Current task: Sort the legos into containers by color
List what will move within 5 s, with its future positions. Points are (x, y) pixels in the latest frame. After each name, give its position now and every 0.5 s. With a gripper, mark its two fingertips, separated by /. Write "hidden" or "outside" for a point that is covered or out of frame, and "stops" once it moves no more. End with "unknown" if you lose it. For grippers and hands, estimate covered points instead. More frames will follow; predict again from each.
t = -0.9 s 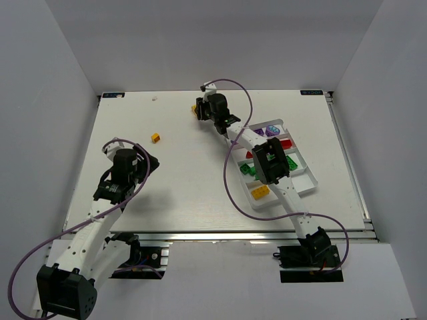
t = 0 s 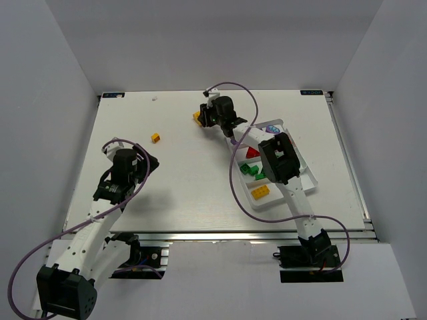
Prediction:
large yellow lego brick: (198, 118) (198, 120) (197, 121) (202, 124) (260, 144) (285, 176) (286, 182) stops
robot's left gripper: (139, 172)/(155, 159) (139, 172)/(154, 159) (139, 172)/(154, 158) (143, 168)/(158, 155) (151, 154)/(165, 141) (150, 152)/(164, 140) (150, 147)/(165, 134) (151, 146)/(164, 135) (150, 144)/(162, 135) (152, 144)/(160, 137) (153, 143)/(159, 139)
robot's right gripper: (199, 119)/(204, 117) (198, 124)/(206, 120) (197, 122)/(202, 119) (206, 124)/(208, 119) (273, 158)/(275, 151) (289, 183)/(290, 176) (290, 184)/(292, 172) (286, 155)/(290, 147) (277, 148)/(278, 145) stops

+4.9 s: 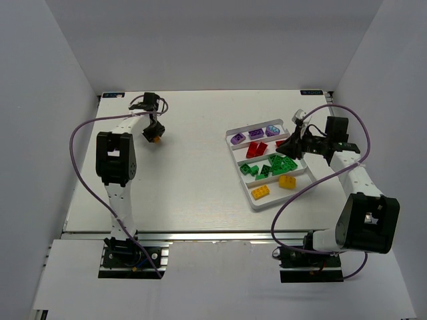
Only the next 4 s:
small yellow lego brick: (156, 138) (172, 140) (241, 161) (267, 177) (275, 185) (278, 189) stops
robot's left gripper: (153, 141)/(158, 137) (168, 143)/(174, 140) (242, 160)/(246, 162) (267, 176)/(271, 179) (269, 182)/(273, 185) (266, 178)/(274, 183) (228, 157)/(244, 163) (187, 132)/(207, 132) (179, 132)/(200, 131)
robot's right gripper: (276, 149)/(278, 146) (276, 147)/(278, 144) (278, 141)/(278, 141) (282, 139)/(283, 139) (284, 140)/(285, 139) (286, 140)/(287, 139) (279, 146)/(293, 135) (282, 138)/(297, 129) (289, 132)/(307, 128)

